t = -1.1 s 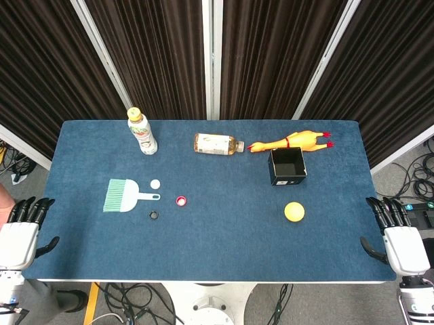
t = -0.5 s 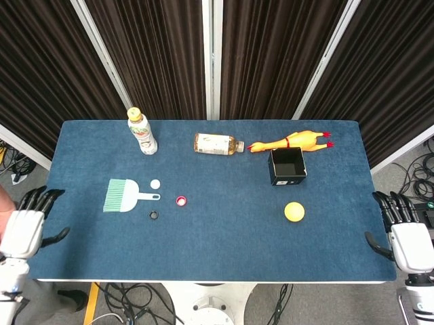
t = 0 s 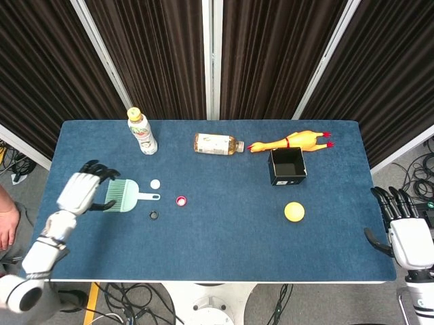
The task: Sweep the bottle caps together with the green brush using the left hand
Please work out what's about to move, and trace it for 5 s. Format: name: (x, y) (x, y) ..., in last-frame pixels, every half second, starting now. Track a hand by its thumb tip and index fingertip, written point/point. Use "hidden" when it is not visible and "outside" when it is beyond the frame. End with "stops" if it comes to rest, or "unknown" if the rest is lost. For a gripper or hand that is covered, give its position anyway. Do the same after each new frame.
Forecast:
green hand brush: (127, 196) (127, 196) (127, 196) (127, 196) (127, 196) (127, 196) (127, 196) (130, 196) (137, 190) (150, 184) (166, 191)
left robot hand: (115, 202)/(119, 175) (139, 201)/(144, 177) (144, 200)/(150, 182) (145, 201)/(151, 184) (146, 200)/(151, 184) (149, 200)/(154, 185) (151, 200)/(155, 187) (150, 198)/(157, 184) (150, 191)/(155, 177) (162, 186)/(168, 172) (180, 193)/(187, 179)
right robot hand: (366, 229)/(372, 189) (370, 229)/(377, 188) (371, 229)/(378, 189) (372, 230)/(379, 190) (374, 230)/(382, 190) (376, 231)/(386, 190) (378, 232)/(389, 191) (382, 232)/(392, 191) (380, 232)/(391, 192) (383, 235)/(395, 195) (385, 236)/(396, 196)

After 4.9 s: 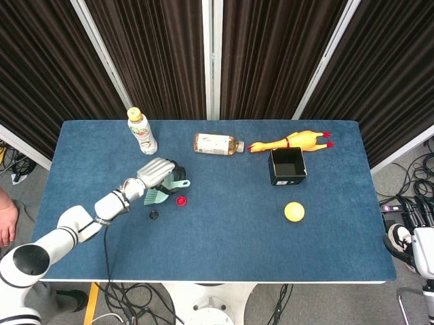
green hand brush: (162, 188) (180, 201) (180, 200) (151, 204) (164, 206) (175, 194) (165, 198) (176, 204) (188, 199) (149, 197) (134, 201)
red bottle cap: (181, 201) hidden (189, 209) (189, 209) (189, 209) (189, 209) (189, 209) (189, 209) hidden (191, 210) (191, 210)
black bottle cap: (154, 215) (154, 215) (154, 215) hidden hidden hidden hidden hidden hidden (186, 203) (186, 203)
left robot hand: (176, 190)/(183, 177) (193, 204)/(203, 190) (190, 202)/(199, 186) (161, 199)/(164, 184) (175, 203)/(175, 188) (185, 194)/(186, 176) (175, 198)/(176, 181) (187, 202)/(188, 186) (199, 199)/(201, 183) (164, 202)/(170, 187) (149, 204)/(158, 183)
right robot hand: (384, 236)/(396, 196) (386, 237)/(397, 196) (386, 234)/(398, 194) (376, 232)/(387, 190) (380, 234)/(391, 193) (385, 235)/(396, 194) (380, 233)/(391, 191) (377, 236)/(388, 194) (378, 238)/(388, 197) (374, 238)/(383, 197) (374, 239)/(382, 198)

